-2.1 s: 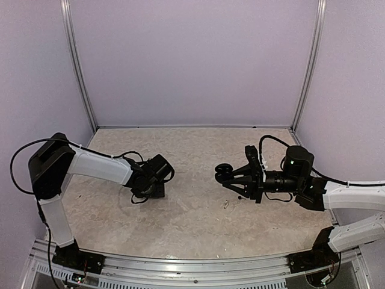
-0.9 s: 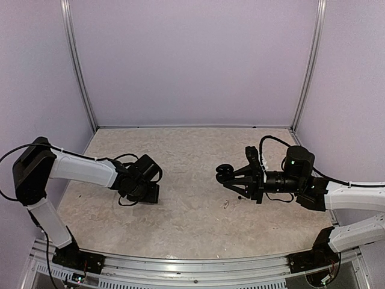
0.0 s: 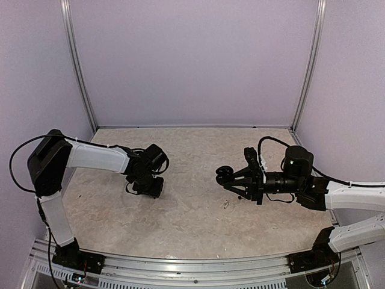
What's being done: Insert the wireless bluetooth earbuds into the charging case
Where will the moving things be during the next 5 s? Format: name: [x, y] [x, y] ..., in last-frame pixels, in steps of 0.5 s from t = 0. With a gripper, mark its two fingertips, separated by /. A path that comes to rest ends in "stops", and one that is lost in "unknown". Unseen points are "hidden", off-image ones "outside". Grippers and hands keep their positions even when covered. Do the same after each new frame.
black earbud: [155, 197] hidden hidden [149, 235] [148, 235] [146, 234] [146, 234] [148, 227] [155, 206] [165, 188] [184, 174]
robot's left gripper: [150, 193]/[159, 194] [157, 198]/[160, 199] [163, 225]/[166, 227] [145, 228]/[154, 234] [149, 224]/[156, 229] [147, 229]/[151, 233] [147, 229]/[151, 233] [148, 229]/[152, 231] [152, 215]/[155, 217] [161, 173]/[164, 174] [176, 151]/[179, 153]

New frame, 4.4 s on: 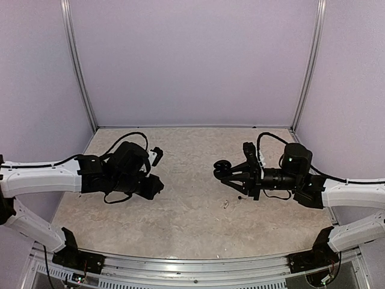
black charging case: [223, 170] [220, 171] [218, 172] [218, 173] [218, 174] [218, 176] [218, 175] [219, 176] [220, 177] [220, 180] [219, 181]
black earbud: [159, 191] [179, 178] [198, 165] [209, 169] [219, 173] [219, 173] [220, 173] [220, 174] [221, 175] [221, 178] [219, 180]
robot's left gripper: [159, 186]/[162, 187] [169, 152]/[171, 153] [196, 158]/[199, 160] [212, 164]/[214, 167] [215, 169]/[218, 172] [215, 169]/[217, 171] [216, 170]/[218, 173] [217, 170]/[219, 173] [217, 172]/[219, 176] [217, 176]/[219, 181] [215, 180]/[217, 186]
robot's right gripper: [222, 179]/[223, 174] [222, 178]/[223, 172] [217, 182]/[217, 176] [217, 182]/[216, 177] [216, 185]/[216, 180] [217, 187]/[216, 181] [217, 186]/[216, 181] [218, 186]/[217, 180] [220, 186]/[218, 181] [220, 189]/[219, 183] [219, 192]/[217, 186]

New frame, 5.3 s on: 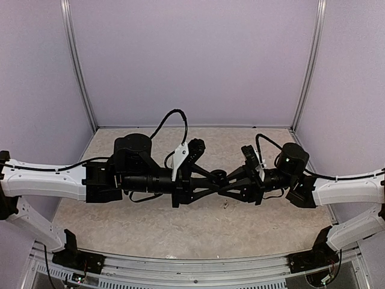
black charging case: [218, 180] [220, 175] [221, 167] [220, 169] [218, 173] [217, 175] stops
robot's left gripper: [214, 178]/[217, 188] [201, 172]/[207, 186] [197, 171]/[202, 179] [205, 169]/[210, 178] [208, 171]/[213, 178] [210, 173]/[213, 178] [208, 172]/[213, 180] [203, 170]/[207, 176] [208, 174]/[210, 179] [211, 177]/[213, 180] [206, 177]/[209, 184]
robot's right gripper: [219, 191]/[217, 186] [219, 187]/[217, 181] [220, 177]/[220, 171] [218, 179]/[218, 174] [217, 184]/[217, 178] [217, 187]/[216, 182] [216, 187]/[216, 182] [218, 184]/[218, 178] [217, 187]/[217, 181] stops

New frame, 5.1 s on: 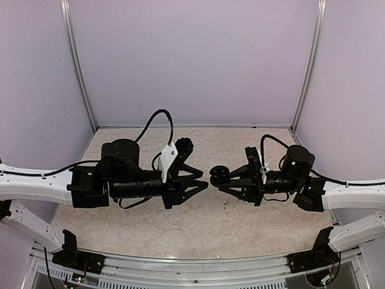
black charging case: [220, 176] [219, 180] [217, 183] [216, 183] [216, 188] [215, 191] [215, 191] [214, 190] [214, 191] stops
robot's left gripper: [201, 174]/[207, 185] [199, 171]/[208, 195] [212, 188]/[218, 213] [207, 182]/[215, 211] [201, 169]/[209, 194] [213, 182]/[218, 208] [212, 180]/[217, 204] [200, 169]/[204, 187] [207, 184]/[209, 194] [208, 187]/[209, 195] [207, 183]/[210, 195]
robot's right gripper: [219, 187]/[219, 181] [218, 194]/[217, 188] [218, 195]/[216, 189] [217, 194]/[215, 187] [217, 199]/[215, 193] [217, 201]/[215, 195] stops

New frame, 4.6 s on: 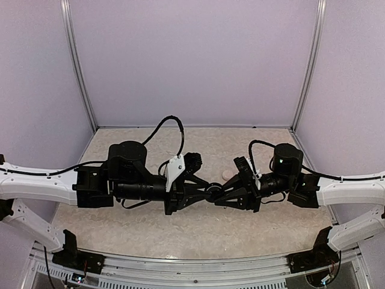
black charging case: [214, 193] [212, 193] [210, 194] [209, 195] [208, 195] [211, 196] [212, 200] [211, 205] [211, 206] stops
robot's left gripper: [208, 186]/[210, 196] [204, 179]/[208, 193] [203, 174]/[208, 191] [204, 177]/[209, 192] [202, 174]/[208, 188] [188, 174]/[192, 192] [198, 205]/[198, 224] [202, 201]/[202, 218] [202, 207]/[202, 220] [202, 207]/[202, 220] [204, 206]/[204, 217]
robot's right gripper: [215, 202]/[213, 196] [215, 201]/[213, 195] [213, 201]/[212, 195] [211, 203]/[209, 197] [209, 204]/[209, 197] [213, 205]/[212, 198] [215, 208]/[214, 200] [212, 215]/[211, 207] [212, 216]/[211, 208] stops

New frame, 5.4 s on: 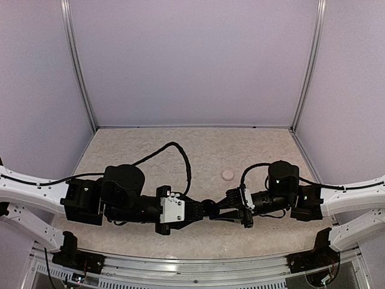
robot's left gripper: [202, 205]/[202, 218] [200, 214]/[200, 226] [202, 213]/[202, 225] [200, 210]/[200, 222] [201, 210]/[201, 219] [201, 212]/[201, 216] [203, 210]/[203, 215] [193, 186]/[194, 197] [192, 171]/[193, 179] [203, 190]/[203, 198] [206, 199]/[207, 208]

